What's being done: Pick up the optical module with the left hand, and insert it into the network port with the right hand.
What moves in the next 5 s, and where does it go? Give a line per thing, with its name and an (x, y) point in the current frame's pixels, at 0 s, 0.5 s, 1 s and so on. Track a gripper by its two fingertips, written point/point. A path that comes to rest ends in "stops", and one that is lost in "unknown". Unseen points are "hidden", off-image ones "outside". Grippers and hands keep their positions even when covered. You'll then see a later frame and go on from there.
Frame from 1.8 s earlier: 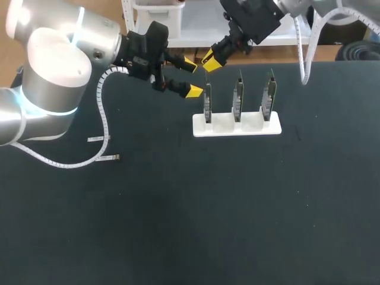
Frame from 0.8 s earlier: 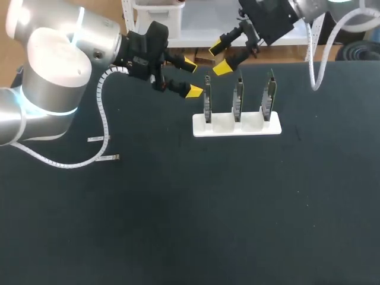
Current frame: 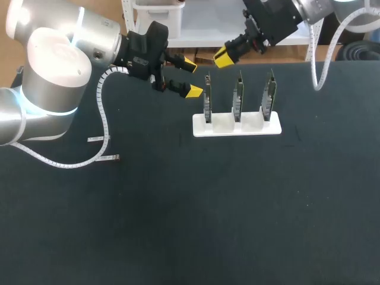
robot's right gripper: (217, 63)/(216, 60) (212, 66)/(212, 66) (207, 70)/(207, 69) (206, 71)/(206, 71) (205, 73)/(205, 73) stops

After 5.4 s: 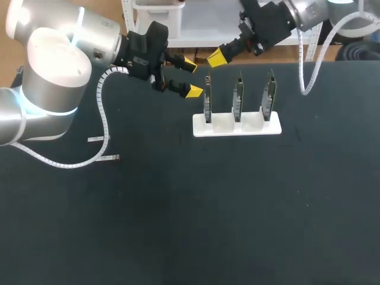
robot's left gripper: (195, 69)/(200, 91) (195, 69)/(200, 91) (195, 69)/(200, 91) (195, 69)/(200, 91) (195, 69)/(200, 91) (195, 69)/(200, 91) (195, 69)/(200, 91) (195, 69)/(200, 91) (192, 62)/(196, 87) (151, 67)/(155, 94) (116, 85)/(120, 113)
robot's right gripper: (210, 63)/(210, 62) (242, 59)/(242, 58) (259, 66)/(259, 66) (258, 67)/(258, 67) (255, 69)/(255, 69) (254, 70)/(254, 70) (255, 75)/(252, 66) (256, 79)/(251, 63) stops

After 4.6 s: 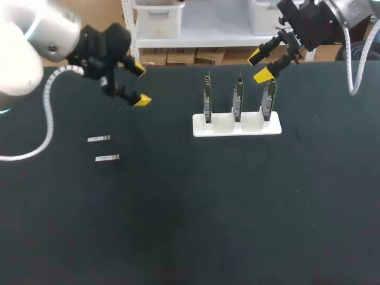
robot's left gripper: (142, 74)/(147, 101) (113, 80)/(120, 107) (114, 79)/(120, 106) (97, 98)/(107, 124) (93, 107)/(97, 135) (86, 116)/(90, 143) (89, 122)/(93, 148) (91, 124)/(94, 150) (93, 125)/(96, 150) (90, 126)/(94, 151) (92, 128)/(95, 153)

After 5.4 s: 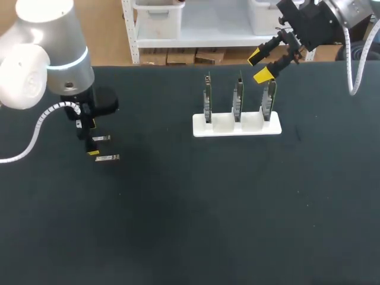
silver optical module: (99, 138) (99, 138) (103, 128) (112, 111) (123, 92) (134, 72) (128, 67) (157, 58) (177, 49) (187, 42) (195, 40)
robot's left gripper: (92, 128)/(94, 153) (93, 135)/(94, 146) (97, 136)/(97, 139) (98, 102)/(99, 105) (100, 103)/(101, 106) (132, 79)/(132, 82) (126, 73)/(125, 76) (153, 67)/(152, 70) (176, 55)/(175, 59) (186, 49)/(187, 52) (186, 48)/(187, 52)

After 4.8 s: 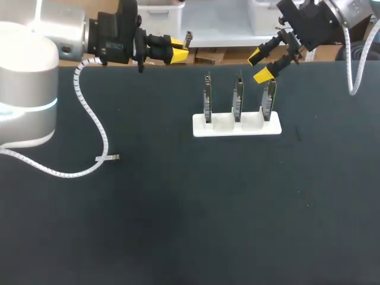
silver optical module: (187, 42) (208, 36) (221, 41) (228, 41) (236, 44) (245, 47) (247, 50) (247, 53) (247, 53) (245, 56) (242, 58)
robot's left gripper: (185, 49)/(186, 53) (206, 43)/(207, 47) (220, 49)/(220, 52) (226, 51)/(227, 54) (236, 54)/(237, 56) (243, 56)/(244, 59) (246, 60)/(246, 63) (245, 61)/(246, 64) (245, 62)/(246, 64) (244, 64)/(244, 67) (240, 66)/(241, 68)

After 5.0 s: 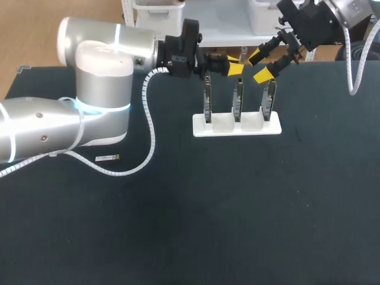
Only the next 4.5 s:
robot's right gripper: (256, 79)/(251, 63) (256, 79)/(251, 63) (256, 79)/(251, 63) (256, 79)/(251, 63) (256, 79)/(251, 63) (258, 77)/(254, 61) (264, 69)/(258, 51) (260, 65)/(253, 46) (250, 66)/(244, 48) (248, 65)/(241, 47)

